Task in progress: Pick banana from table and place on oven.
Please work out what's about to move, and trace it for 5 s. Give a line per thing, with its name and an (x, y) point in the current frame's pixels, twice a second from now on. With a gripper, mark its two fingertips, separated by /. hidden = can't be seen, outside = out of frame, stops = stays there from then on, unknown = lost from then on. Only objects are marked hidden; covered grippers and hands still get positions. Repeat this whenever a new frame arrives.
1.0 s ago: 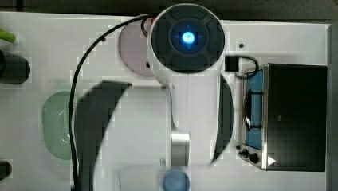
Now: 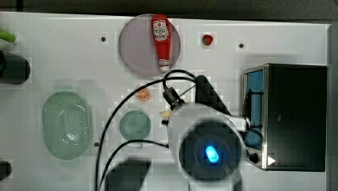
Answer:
peeled toy banana: (179, 115) (179, 115) hidden hidden hidden hidden hidden (274, 102) (282, 108) (293, 116) (300, 120)
gripper: (193, 127)/(174, 99) (184, 129)/(171, 108) (182, 123)/(170, 105) (177, 124)/(170, 114) (176, 118)/(171, 111) (182, 109)/(176, 101) (198, 95)/(191, 83) (260, 111)/(255, 101) (311, 126)/(305, 116) (316, 130)/(303, 118) (323, 126)/(298, 107)

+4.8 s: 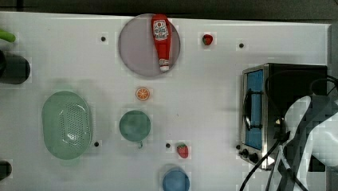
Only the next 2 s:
gripper: (323, 130)/(300, 110) (307, 120)/(282, 102) (245, 87)/(219, 66) (181, 106)/(152, 82) (213, 118)/(183, 84)

